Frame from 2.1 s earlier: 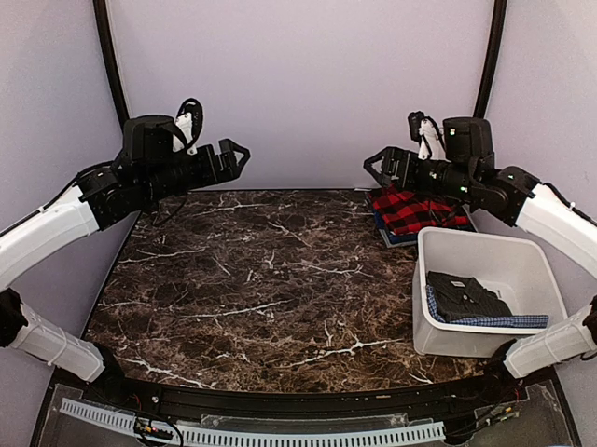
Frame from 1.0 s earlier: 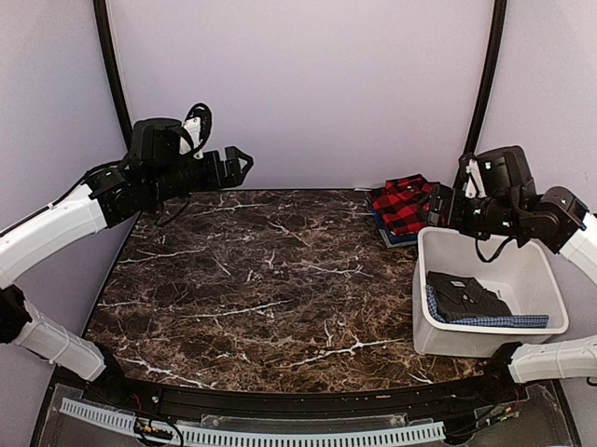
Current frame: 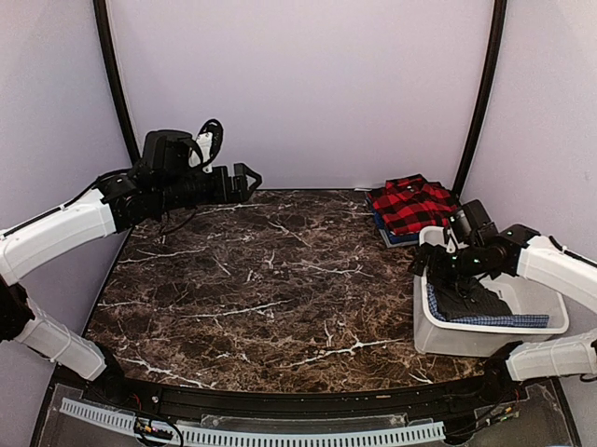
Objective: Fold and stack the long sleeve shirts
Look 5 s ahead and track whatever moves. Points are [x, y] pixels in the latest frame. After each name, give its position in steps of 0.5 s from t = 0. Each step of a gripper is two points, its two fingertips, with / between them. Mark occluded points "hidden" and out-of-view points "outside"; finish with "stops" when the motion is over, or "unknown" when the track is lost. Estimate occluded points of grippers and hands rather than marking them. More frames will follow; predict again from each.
robot's left gripper: [226, 183]/[260, 179] [226, 182]/[260, 178] [227, 182]/[260, 177] [227, 182]/[260, 177] [228, 182]/[261, 177] [229, 184]/[262, 179] [232, 187]/[265, 182] [234, 188]/[266, 183] [235, 188]/[267, 183] stops
robot's right gripper: [411, 268]/[442, 283] [411, 267]/[431, 280] [419, 265]/[438, 274] [420, 267]/[439, 274] [401, 254]/[428, 263] [415, 253]/[439, 261] [422, 276]/[431, 278] [431, 272]/[431, 272] [454, 208]/[454, 208] [438, 278]/[451, 281] [430, 289]/[442, 293]

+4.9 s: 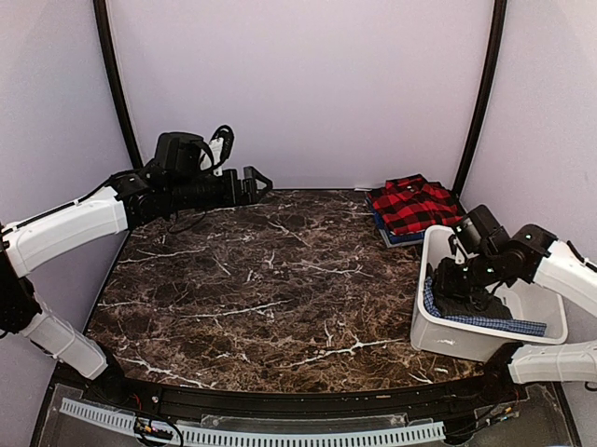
dark pinstriped shirt: [465, 297] [466, 295] [462, 272] [427, 209] [306, 176] [237, 238] [213, 279] [213, 279] [214, 278] [218, 274] [239, 260]
robot's left gripper: [239, 190]/[271, 185] [239, 190]/[271, 185] [239, 190]/[271, 185] [239, 190]/[271, 184] [223, 182]/[255, 175] [179, 203]/[213, 195] [170, 239]/[203, 229] [158, 293]/[178, 276] [182, 282]/[183, 281] [219, 230]/[220, 229] [295, 193]/[304, 184]
robot's right gripper: [430, 288]/[443, 292] [440, 282]/[441, 282] [455, 236]/[455, 236] [453, 126]/[453, 126] [325, 105]/[325, 105] [280, 214]/[295, 214] [255, 228]/[277, 223] [233, 265]/[254, 254] [235, 270]/[255, 257] [246, 268]/[268, 254] [281, 240]/[309, 231]

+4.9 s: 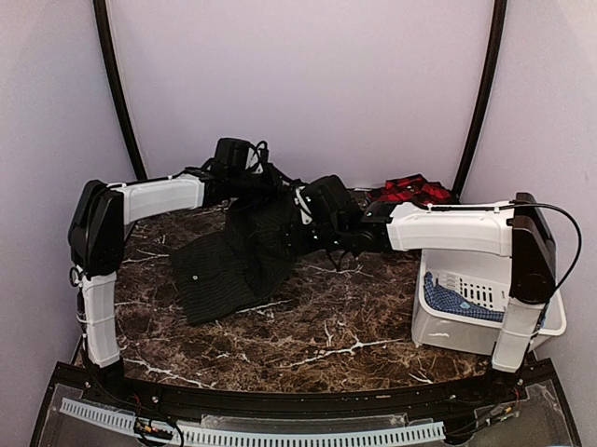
dark pinstriped shirt: [239, 259] [244, 265] [245, 266] [247, 265] [252, 261] [257, 261] [259, 262] [257, 274] [256, 290] [258, 302] [261, 308]
robot's left gripper: [292, 191]/[297, 187] [254, 188]/[271, 173] [177, 234]/[197, 222] [174, 256]/[192, 247] [188, 267]/[190, 266] [214, 298]/[216, 297] [202, 269]/[214, 261] [220, 236]/[230, 228] [224, 265]/[235, 259] [216, 314]/[227, 309] [227, 366]/[240, 363]
robot's right gripper: [279, 239]/[307, 230] [276, 250]/[301, 243] [245, 273]/[266, 265] [241, 301]/[256, 294] [265, 293]/[265, 293] [299, 265]/[299, 265] [273, 253]/[273, 253] [276, 341]/[276, 341] [291, 353]/[291, 353] [293, 354]/[300, 343] [277, 322]/[289, 312]

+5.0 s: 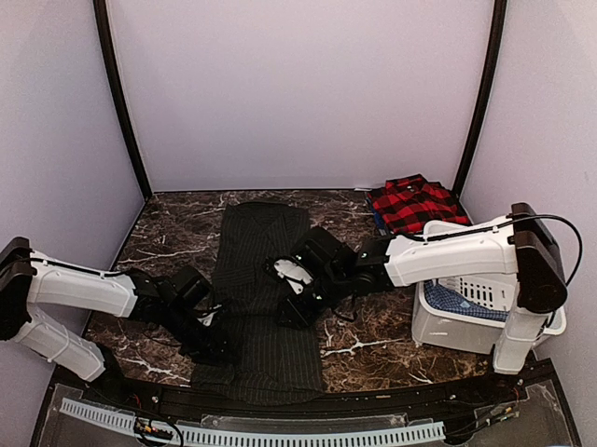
dark pinstriped shirt: [261, 308] [261, 308] [261, 308] [261, 308] [261, 308] [261, 308] [261, 308] [261, 308] [261, 308] [261, 301] [261, 293]
robot's left gripper: [226, 365]/[237, 362] [240, 346]/[259, 343] [225, 288]/[246, 282] [214, 275]/[236, 268] [207, 280]/[227, 272] [218, 280]/[230, 275] [216, 269]/[230, 264] [224, 266]/[225, 266] [222, 253]/[223, 253] [219, 254]/[219, 253] [202, 218]/[203, 217]
robot's right gripper: [277, 322]/[288, 312] [285, 293]/[303, 285] [290, 264]/[326, 255] [296, 258]/[331, 249] [289, 262]/[318, 251] [280, 275]/[306, 264] [273, 281]/[297, 270] [268, 283]/[292, 272] [269, 287]/[289, 278] [283, 280]/[283, 279] [286, 246]/[286, 246]

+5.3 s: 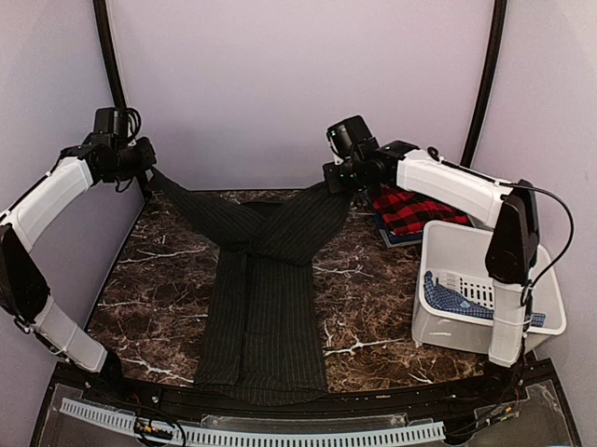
dark pinstriped shirt: [261, 288] [266, 283] [273, 280] [277, 278] [275, 284] [272, 294] [270, 297] stops
robot's left gripper: [150, 160]/[151, 159] [107, 144]/[107, 144] [103, 120]/[104, 119] [102, 120]/[103, 120] [151, 161]/[152, 161] [171, 214]/[173, 213] [161, 182]/[170, 177] [204, 262]/[215, 253] [208, 257]/[217, 244] [207, 254]/[215, 242] [205, 242]/[205, 241]
robot's right gripper: [337, 177]/[337, 177] [412, 137]/[412, 137] [444, 122]/[444, 122] [448, 120]/[448, 120] [376, 142]/[376, 142] [358, 193]/[359, 193] [356, 189]/[369, 186] [314, 234]/[330, 227] [311, 253]/[328, 246] [315, 269]/[332, 263] [320, 282]/[337, 275]

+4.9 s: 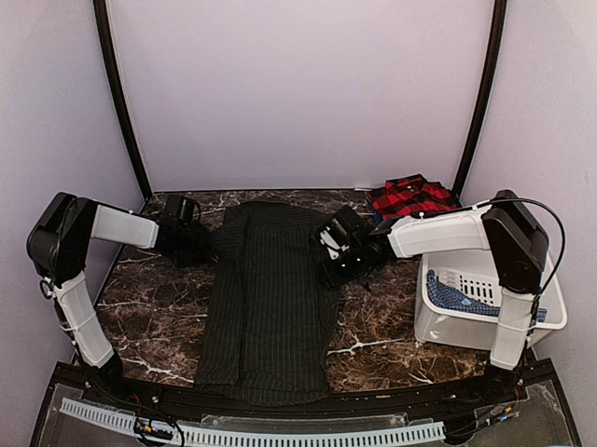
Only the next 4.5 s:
dark pinstriped shirt: [270, 298] [263, 300] [256, 303] [251, 303] [251, 303] [251, 303] [253, 302] [252, 298] stops
robot's left gripper: [207, 244]/[208, 244] [172, 227]/[172, 226] [163, 234]/[164, 233] [152, 245]/[153, 244] [144, 235]/[158, 221] [199, 244]/[214, 233] [214, 267]/[229, 257] [215, 257]/[231, 249] [207, 262]/[223, 254] [206, 262]/[222, 254]
robot's right gripper: [320, 281]/[337, 274] [323, 286]/[339, 278] [325, 288]/[342, 281] [323, 272]/[340, 266] [315, 233]/[336, 229] [316, 243]/[337, 236] [348, 231]/[358, 229] [353, 228]/[354, 228] [346, 224]/[363, 222] [346, 237]/[362, 236]

